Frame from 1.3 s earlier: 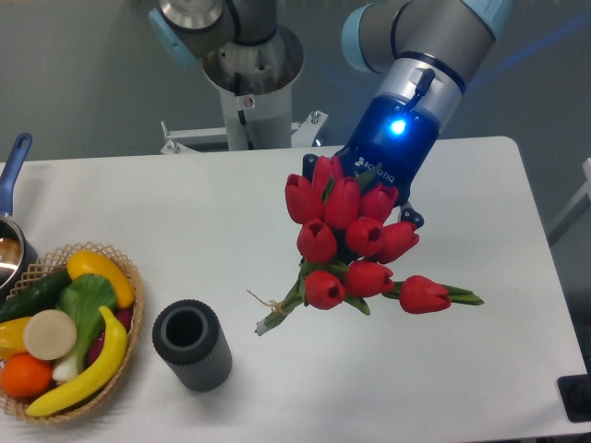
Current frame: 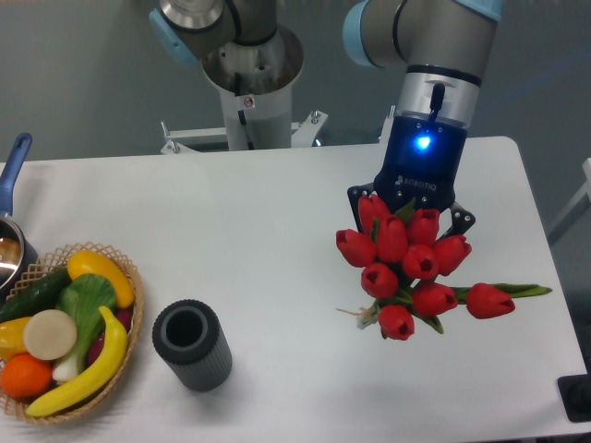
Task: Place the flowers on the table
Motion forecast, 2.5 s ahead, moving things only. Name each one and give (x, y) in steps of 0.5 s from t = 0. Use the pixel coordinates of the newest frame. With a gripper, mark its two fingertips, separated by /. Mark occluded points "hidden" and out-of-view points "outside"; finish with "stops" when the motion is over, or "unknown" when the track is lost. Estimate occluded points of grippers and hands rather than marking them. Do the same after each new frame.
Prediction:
red tulip bouquet: (414, 268) (395, 265) (377, 263) (339, 271) (308, 282) (292, 280)
gripper: (405, 289)/(379, 282) (421, 275)/(398, 271) (410, 256)/(393, 249) (371, 254)/(359, 245) (322, 278)/(313, 267) (324, 288)/(296, 255)

